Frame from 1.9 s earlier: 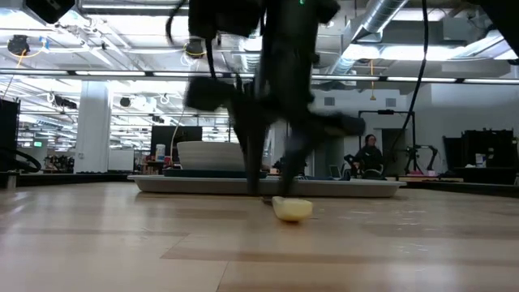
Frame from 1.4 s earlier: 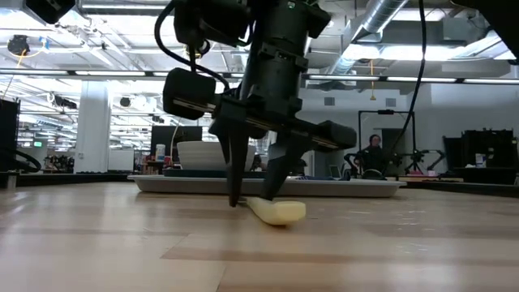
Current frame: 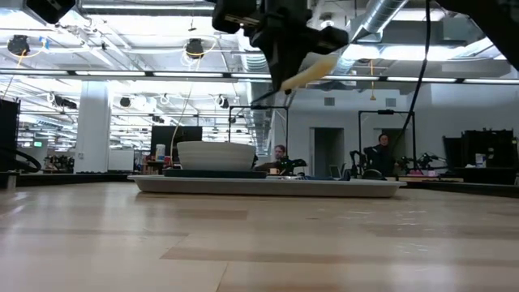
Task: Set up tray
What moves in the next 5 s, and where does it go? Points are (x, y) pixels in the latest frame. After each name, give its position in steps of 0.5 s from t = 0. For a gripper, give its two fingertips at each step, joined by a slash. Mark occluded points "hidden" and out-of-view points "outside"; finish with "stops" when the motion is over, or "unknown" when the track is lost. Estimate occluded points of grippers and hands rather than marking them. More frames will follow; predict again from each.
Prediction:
utensil with cream handle: (298, 79) (309, 118) (319, 156) (330, 162) (333, 170) (332, 177) stops
robot's left gripper: outside outside outside outside outside outside outside outside (55, 33)/(52, 31) (52, 46)/(48, 44) outside
robot's right gripper: (284, 94)/(287, 94) (294, 134)/(296, 134) (310, 159)/(312, 159) (318, 156)/(320, 156) (326, 173)/(328, 174) (325, 179)/(328, 180) (320, 183)/(324, 184) (317, 183)/(326, 184) (302, 124)/(311, 127) (289, 68)/(297, 75) (294, 24)/(297, 34)

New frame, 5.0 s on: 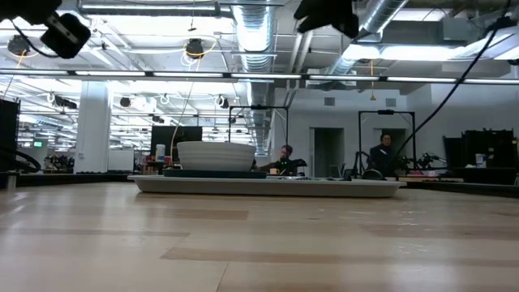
robot's left gripper: outside (86, 4)/outside (93, 3)/outside (98, 51)/(94, 48) (98, 58)/(95, 55) (99, 59)/(95, 55) (100, 48)/(96, 44) (114, 58)/(111, 56) stops
robot's right gripper: (294, 24)/(297, 34) (341, 10)/(342, 19) (416, 28)/(404, 40) (444, 22)/(427, 35) (460, 22)/(440, 34) (460, 22)/(440, 34) (460, 24)/(440, 35) (462, 46)/(442, 57) (463, 53)/(443, 63) stops

